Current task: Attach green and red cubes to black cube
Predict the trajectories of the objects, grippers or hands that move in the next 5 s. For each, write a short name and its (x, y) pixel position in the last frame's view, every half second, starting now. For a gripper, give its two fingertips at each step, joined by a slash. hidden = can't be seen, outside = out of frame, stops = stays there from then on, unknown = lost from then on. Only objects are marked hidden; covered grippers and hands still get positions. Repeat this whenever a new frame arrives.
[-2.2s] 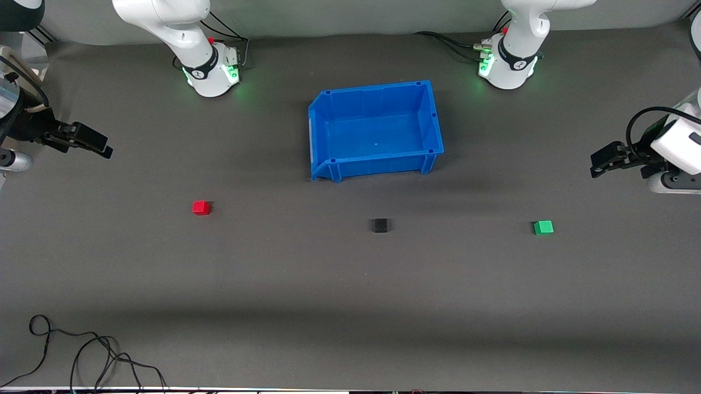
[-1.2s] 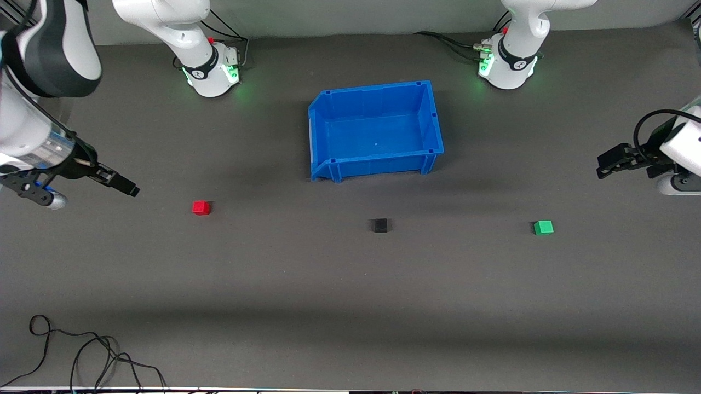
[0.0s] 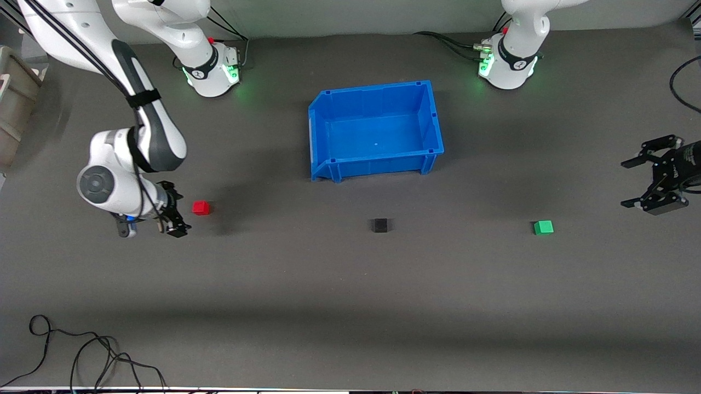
red cube: (202, 208) (202, 208) (202, 208) (201, 210) (200, 211) (203, 219) (222, 228) (252, 232) (304, 242) (330, 248) (329, 246)
green cube: (543, 228) (543, 228) (543, 228) (542, 226) (542, 224) (540, 223) (536, 225) (528, 226) stops
robot's left gripper: (623, 204)/(623, 168) (590, 222)/(580, 191) (569, 233)/(556, 204) (548, 235)/(540, 207) (552, 232)/(545, 209) (548, 229)/(544, 217) (549, 232)/(545, 224) (547, 236)/(544, 228) (539, 242)/(531, 220) (533, 245)/(525, 218) (528, 241)/(523, 223)
robot's right gripper: (182, 199)/(189, 227) (193, 194)/(196, 220) (195, 193)/(198, 218) (197, 195)/(201, 216) (197, 202)/(199, 214) (198, 214)/(200, 227) (217, 221)/(219, 235) (250, 221)/(252, 236) (302, 239)/(302, 253) (330, 241)/(330, 255) (327, 236)/(327, 251)

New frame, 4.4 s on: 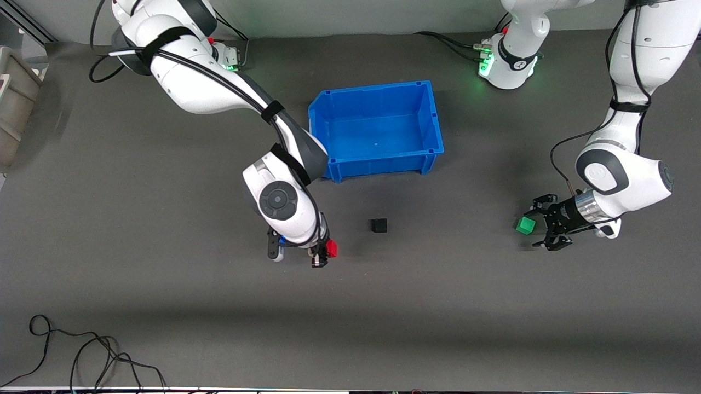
red cube: (330, 248) (329, 246) (329, 244) (334, 242) (347, 236) (351, 233) (359, 230) (365, 230) stops
green cube: (526, 225) (526, 230) (527, 234) (525, 239) (528, 242) (528, 242) (521, 242) (494, 241) (452, 232) (418, 225) (399, 225)
robot's left gripper: (534, 245)/(526, 217) (530, 244)/(524, 219) (529, 242)/(526, 229) (506, 255)/(500, 237) (545, 253)/(534, 225) (537, 252)/(527, 225) (528, 247)/(525, 236) (487, 252)/(484, 241) (446, 240)/(445, 229) (419, 232)/(418, 221) (398, 232)/(397, 221)
robot's right gripper: (327, 241)/(327, 255) (327, 236)/(327, 250) (325, 236)/(325, 250) (332, 234)/(332, 248) (346, 227)/(346, 240) (345, 227)/(345, 241) (353, 219)/(353, 232) (365, 224)/(365, 236) stops

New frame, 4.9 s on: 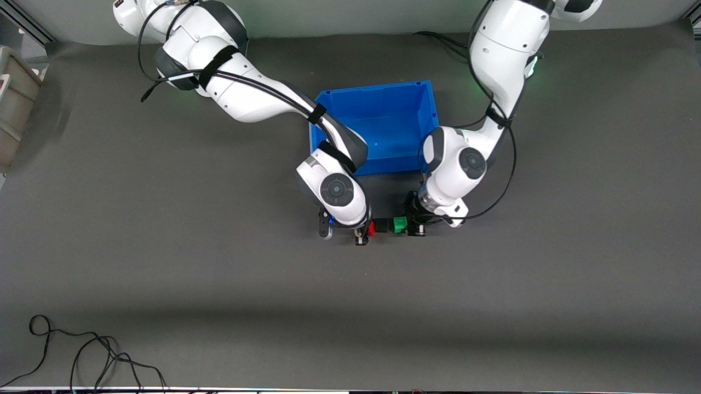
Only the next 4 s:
robot's left gripper: (401, 231)/(400, 221) (393, 235)/(391, 220) (429, 253)/(425, 225) (525, 245)/(535, 216) (567, 204)/(596, 186) (584, 189)/(624, 185) (595, 182)/(639, 180) (594, 178)/(638, 178) unknown
robot's right gripper: (367, 222)/(367, 234) (366, 216)/(367, 242) (333, 224)/(338, 256) (244, 220)/(261, 251) (187, 211)/(214, 236) (126, 180)/(162, 195) (77, 153)/(117, 157) (72, 147)/(115, 149) unknown

